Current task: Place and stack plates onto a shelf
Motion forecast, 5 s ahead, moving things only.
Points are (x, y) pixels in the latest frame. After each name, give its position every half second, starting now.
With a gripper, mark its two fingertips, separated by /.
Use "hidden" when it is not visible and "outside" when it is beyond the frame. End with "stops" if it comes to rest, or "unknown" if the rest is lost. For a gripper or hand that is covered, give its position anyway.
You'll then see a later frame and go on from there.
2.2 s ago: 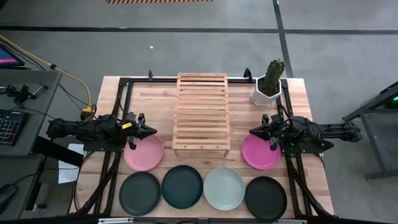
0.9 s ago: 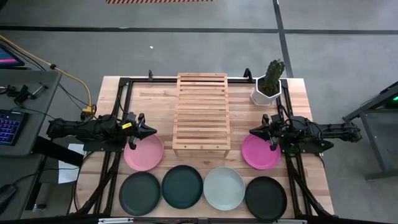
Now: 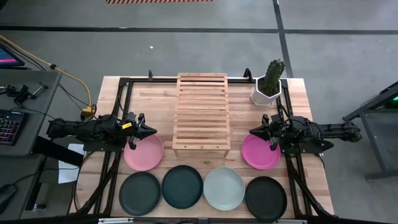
magenta plate: (261, 151) (261, 151) (261, 151) (261, 151) (261, 151) (261, 151) (261, 151) (260, 150) (260, 150) (261, 148) (265, 137)
robot's right gripper: (250, 132)/(250, 132) (250, 132)/(250, 132) (250, 132)/(250, 132) (250, 129)/(250, 129) (260, 105)/(260, 105) (270, 109)/(267, 106) (257, 158)/(258, 155) (254, 167)/(258, 163) (252, 169)/(257, 164) (255, 165)/(257, 163) (260, 151)/(260, 151)

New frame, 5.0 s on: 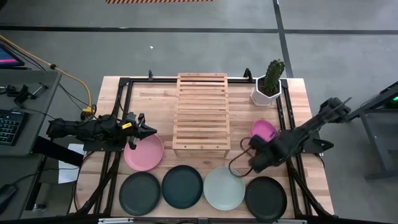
magenta plate: (265, 137) (246, 86) (201, 77) (200, 82) stops
robot's left gripper: (156, 132)/(156, 132) (156, 132)/(156, 132) (156, 132)/(156, 132) (156, 132)/(156, 132) (156, 132)/(156, 132) (156, 132)/(156, 132) (156, 132)/(156, 132) (156, 132)/(156, 132) (156, 132)/(156, 132) (151, 118)/(151, 118) (146, 101)/(145, 102)
robot's right gripper: (260, 151)/(260, 151) (241, 105)/(241, 105) (208, 96)/(208, 96) (208, 99)/(208, 99) (208, 99)/(208, 99) (209, 101)/(208, 97) (215, 110)/(215, 104) (244, 140)/(243, 134) (242, 138)/(242, 133) (238, 129)/(238, 124) (238, 126)/(238, 121)

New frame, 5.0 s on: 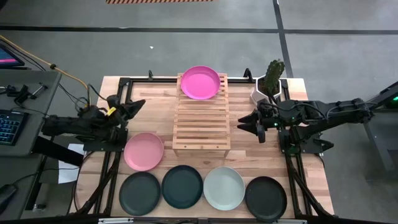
light pink plate: (144, 152) (144, 152) (144, 152) (144, 152) (144, 152) (143, 152) (143, 153) (141, 150) (146, 143) (175, 128) (201, 128)
robot's left gripper: (146, 101)/(145, 102) (150, 103)/(152, 108) (148, 123)/(150, 131) (153, 125)/(154, 133) (155, 130)/(153, 137) (154, 133)/(151, 140) (152, 136)/(151, 138) (143, 134)/(143, 134) (139, 120)/(139, 120) (159, 113)/(159, 113) (186, 116)/(186, 116)

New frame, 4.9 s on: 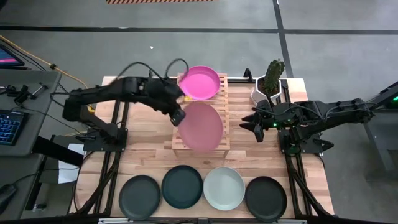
robot's left gripper: (184, 113)/(184, 113) (188, 117)/(188, 117) (188, 114)/(188, 114) (186, 108)/(188, 110) (183, 90)/(184, 93) (177, 101)/(177, 104) (176, 99)/(176, 101) stops
robot's right gripper: (240, 125)/(242, 120) (240, 125)/(242, 120) (240, 125)/(242, 120) (240, 125)/(242, 120) (235, 122)/(237, 117) (222, 153)/(221, 150) (215, 159)/(215, 159) (214, 150)/(214, 150) (219, 148)/(219, 148) (240, 136)/(240, 136) (251, 133)/(251, 133)

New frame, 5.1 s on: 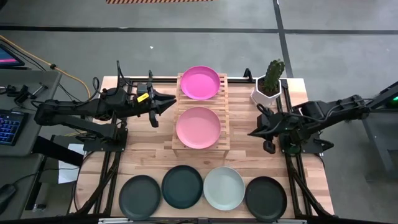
black plate: (266, 198) (266, 198) (266, 198) (266, 198) (266, 198) (265, 200) (261, 203) (256, 205) (211, 131) (200, 70) (200, 78)
robot's left gripper: (175, 96)/(176, 99) (175, 95)/(176, 98) (175, 96)/(176, 98) (175, 96)/(176, 98) (175, 96)/(176, 98) (175, 96)/(176, 98) (175, 95)/(176, 98) (175, 95)/(176, 98) (171, 87)/(171, 89) (161, 83)/(161, 86) (161, 83)/(161, 86)
robot's right gripper: (251, 136)/(251, 136) (255, 158)/(255, 158) (260, 172)/(260, 171) (263, 179)/(262, 172) (262, 182)/(261, 175) (262, 182)/(262, 181) (262, 184)/(262, 184) (253, 184)/(253, 184) (223, 110)/(223, 110) (217, 66)/(217, 66) (219, 75)/(219, 75)

